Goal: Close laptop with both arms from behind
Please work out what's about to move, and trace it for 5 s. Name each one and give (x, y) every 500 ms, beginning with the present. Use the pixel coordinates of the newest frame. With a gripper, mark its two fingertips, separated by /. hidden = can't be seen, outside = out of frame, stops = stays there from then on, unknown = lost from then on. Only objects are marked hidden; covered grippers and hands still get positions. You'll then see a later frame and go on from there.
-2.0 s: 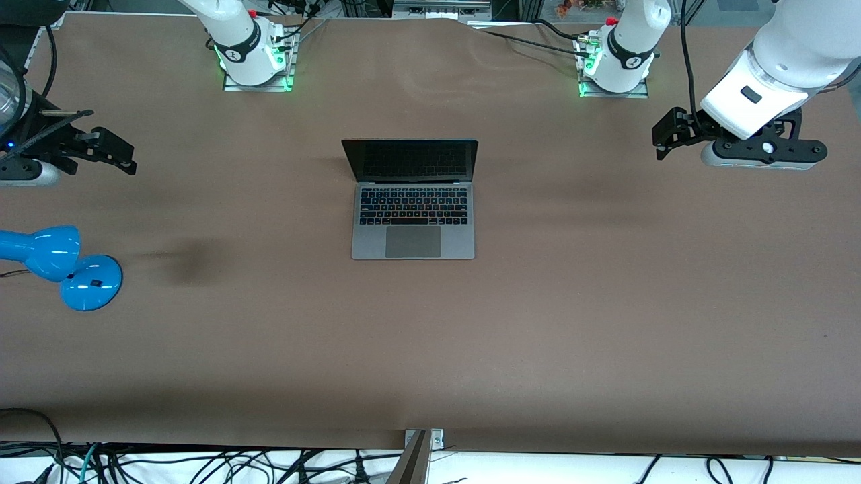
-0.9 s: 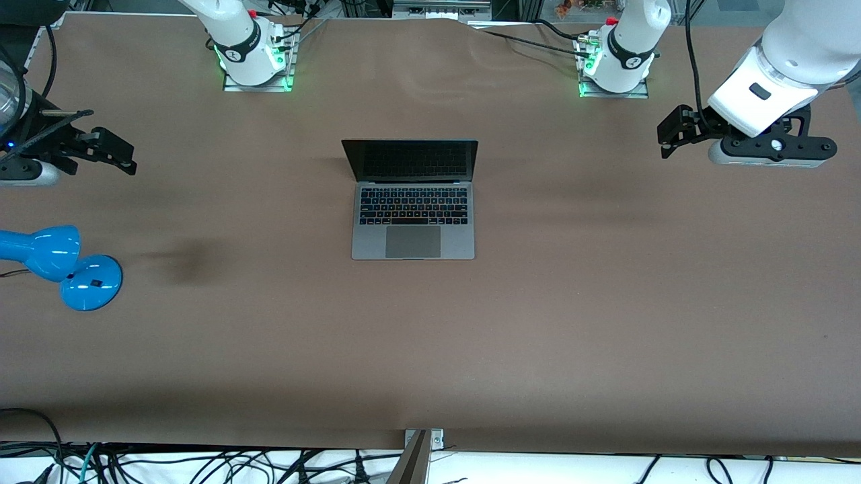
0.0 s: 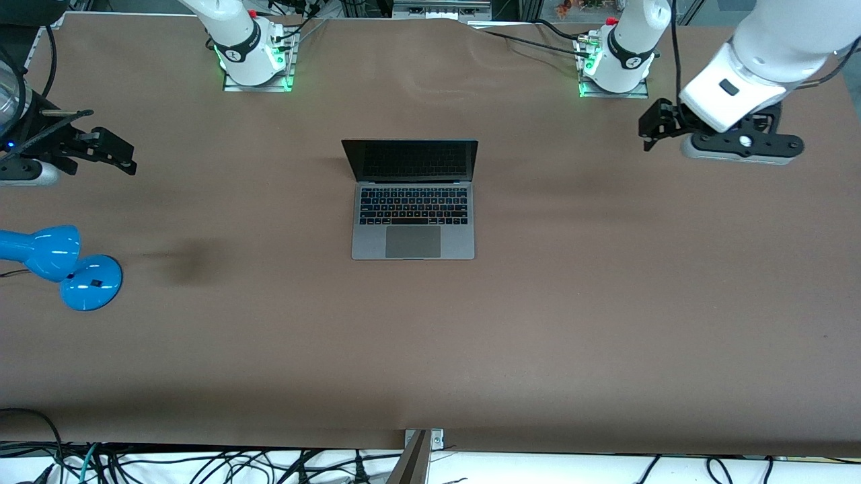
robot's left gripper: (647, 146)/(705, 150) (591, 127)/(648, 130) (514, 99)/(565, 98) (463, 103)/(507, 100) (448, 113)/(486, 111) (452, 107)/(467, 106) (457, 110)/(457, 110) (452, 125)/(452, 125) (458, 144)/(458, 143) (461, 164)/(461, 164) (461, 181)/(461, 181)
robot's right gripper: (77, 170)/(132, 170) (77, 170)/(132, 170) (84, 171)/(137, 170) (181, 156)/(229, 152) (257, 125)/(301, 122) (308, 90)/(340, 91) (348, 111)/(349, 111) (361, 122)/(361, 122) (367, 134)/(368, 134) (361, 158)/(361, 158) (364, 183)/(364, 183)

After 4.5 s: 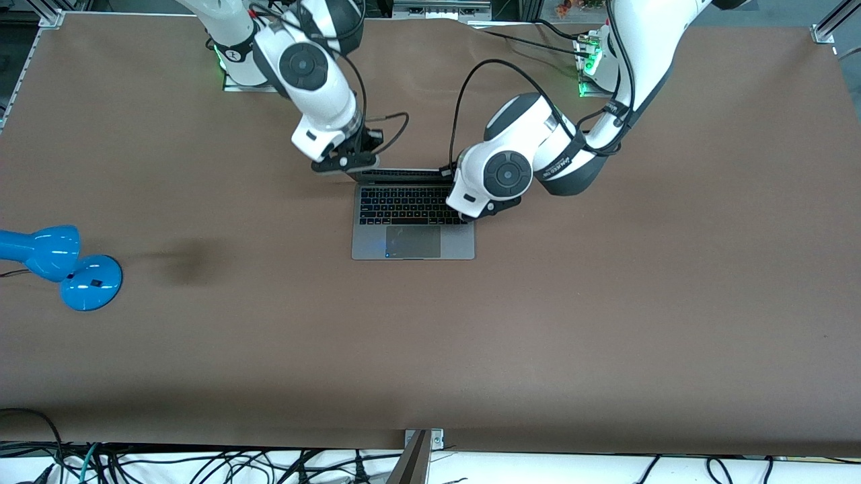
robot's left gripper: (461, 162)/(461, 162) (461, 179)/(461, 179) (457, 195)/(457, 195) (461, 210)/(461, 210) (461, 222)/(461, 222) (461, 228)/(461, 227) (461, 236)/(462, 236) (462, 239)/(462, 239) (461, 239)/(462, 239) (457, 241)/(475, 233) (475, 215)/(514, 204)
robot's right gripper: (361, 154)/(362, 154) (364, 182)/(364, 182) (364, 200)/(364, 200) (363, 215)/(364, 215) (363, 230)/(364, 230) (364, 237)/(364, 237) (363, 245)/(363, 245) (362, 250)/(362, 250) (358, 257)/(365, 257) (312, 252)/(348, 251) (247, 246)/(289, 248)

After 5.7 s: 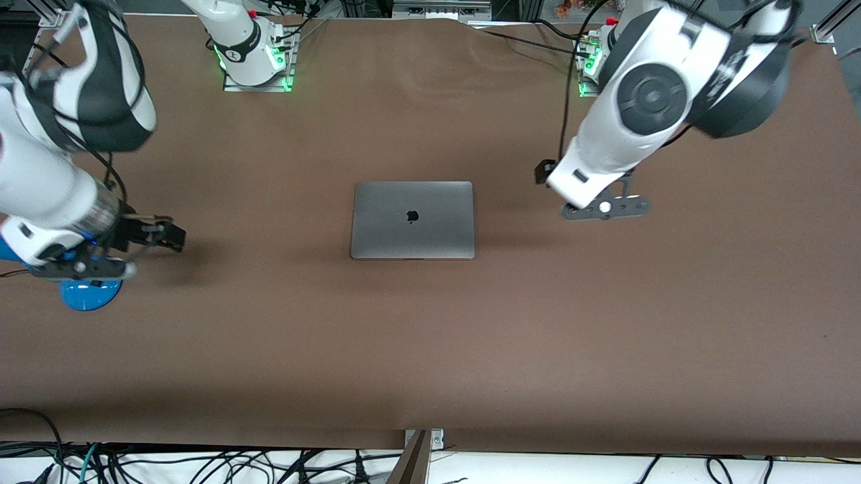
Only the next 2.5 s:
robot's left gripper: (549, 183)/(597, 178) (607, 153)/(659, 151) (665, 137)/(718, 140) (695, 128)/(751, 130) (702, 129)/(761, 132) (695, 133)/(754, 136)
robot's right gripper: (129, 247)/(178, 248) (68, 163)/(123, 168) (61, 154)/(114, 157) (65, 164)/(118, 168) stops

